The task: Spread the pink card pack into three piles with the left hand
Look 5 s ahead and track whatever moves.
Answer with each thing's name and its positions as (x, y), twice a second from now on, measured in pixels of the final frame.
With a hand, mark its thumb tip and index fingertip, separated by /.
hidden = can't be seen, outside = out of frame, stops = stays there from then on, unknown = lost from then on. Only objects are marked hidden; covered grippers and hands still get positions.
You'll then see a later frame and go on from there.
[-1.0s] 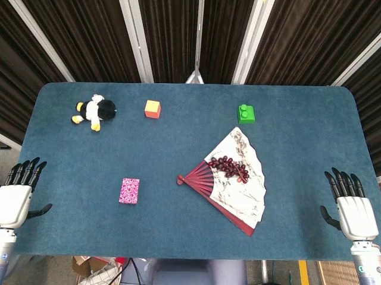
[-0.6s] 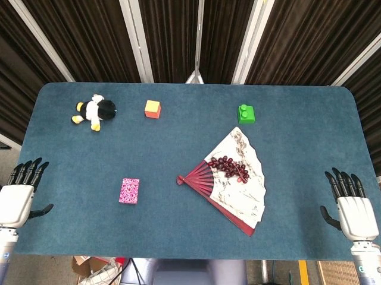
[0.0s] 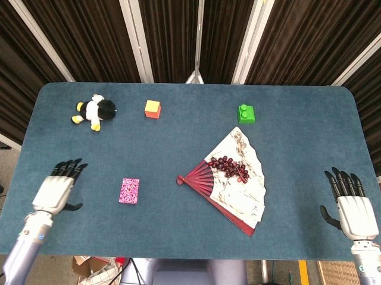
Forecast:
pink card stack: (129, 191) (129, 191) (129, 191) (129, 191) (130, 191) (130, 192) (131, 179) (109, 180) (104, 180) (105, 176) (105, 176)
left robot hand: (82, 204)/(88, 164) (116, 207)/(124, 172) (126, 206)/(135, 174) (127, 206)/(135, 176) (127, 205)/(136, 176) (127, 207)/(135, 178) (129, 194)/(136, 164) (107, 195)/(113, 166) (99, 200)/(104, 166) (107, 197)/(111, 162) (123, 206)/(131, 170)

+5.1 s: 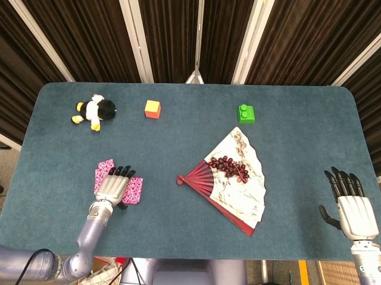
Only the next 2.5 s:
pink card stack: (132, 191) (133, 192) (139, 191) (148, 188) (157, 189) (157, 189)
left robot hand: (126, 207)/(135, 172) (128, 207)/(136, 178) (135, 205)/(143, 176) (143, 204)/(152, 173) (148, 205)/(158, 169) (141, 197)/(149, 157)

